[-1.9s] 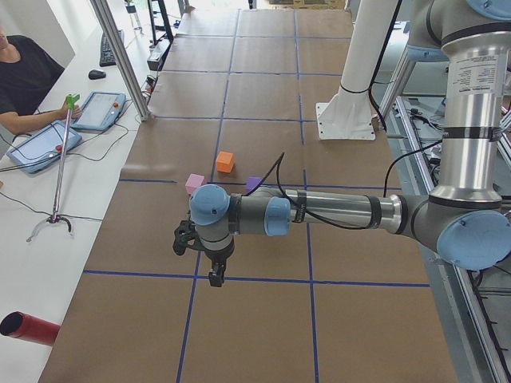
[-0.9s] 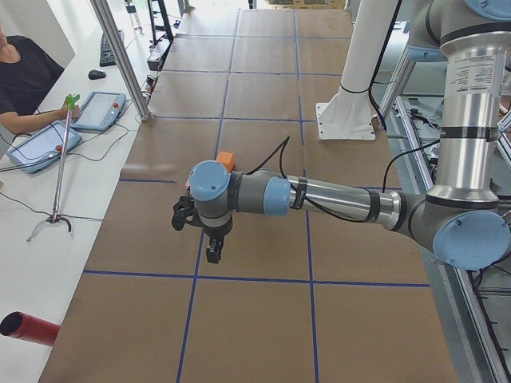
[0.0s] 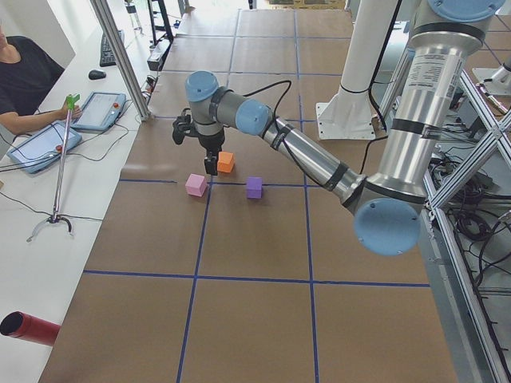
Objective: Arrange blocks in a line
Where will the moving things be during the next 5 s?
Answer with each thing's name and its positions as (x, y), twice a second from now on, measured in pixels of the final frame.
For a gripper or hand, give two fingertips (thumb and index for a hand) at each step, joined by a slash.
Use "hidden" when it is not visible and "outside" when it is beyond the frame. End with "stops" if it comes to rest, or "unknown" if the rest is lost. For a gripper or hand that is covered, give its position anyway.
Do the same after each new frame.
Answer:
orange block: (225, 162) (225, 162) (225, 162) (225, 162) (225, 162) (225, 162) (225, 162) (225, 162) (223, 159) (222, 151) (223, 146)
black robot gripper: (211, 175)/(212, 171) (214, 170)/(215, 166) (217, 165)/(218, 161) (219, 163)/(221, 158) (219, 165)/(221, 160) (220, 167)/(223, 162) (222, 168)/(224, 163) (220, 169)/(223, 164) (218, 164)/(220, 159) (217, 156)/(220, 151) (219, 151)/(222, 146)

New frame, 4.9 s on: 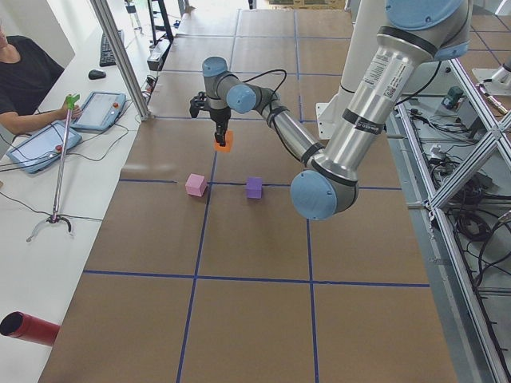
orange block: (224, 141) (223, 158) (223, 173) (225, 176) (227, 179) (227, 183) (225, 187) stops
black robot gripper: (220, 146)/(222, 141) (219, 163)/(221, 158) (218, 179)/(221, 173) (220, 182)/(223, 176) (222, 185)/(225, 179) (222, 188)/(224, 183) (220, 192)/(223, 187) (218, 193)/(221, 188) (217, 195)/(219, 190) (205, 198)/(208, 194) (193, 203)/(196, 198)

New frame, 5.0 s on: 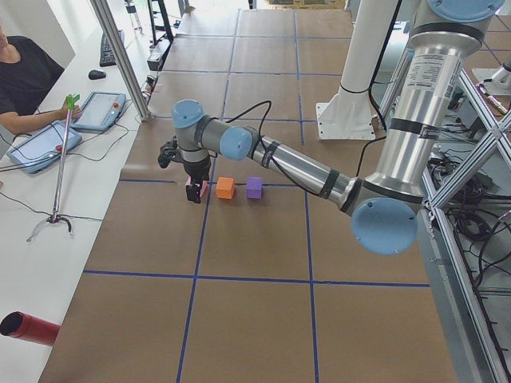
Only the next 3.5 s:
black robot gripper: (193, 203)/(196, 198) (208, 266)/(210, 261) (221, 322)/(223, 316) (223, 311)/(224, 305) (224, 300)/(226, 295) (225, 293)/(227, 288) stops
person's hand: (75, 107)/(80, 113) (75, 107)/(80, 113) (75, 107)/(80, 113) (71, 103)/(80, 113) (68, 99)/(80, 112) stops

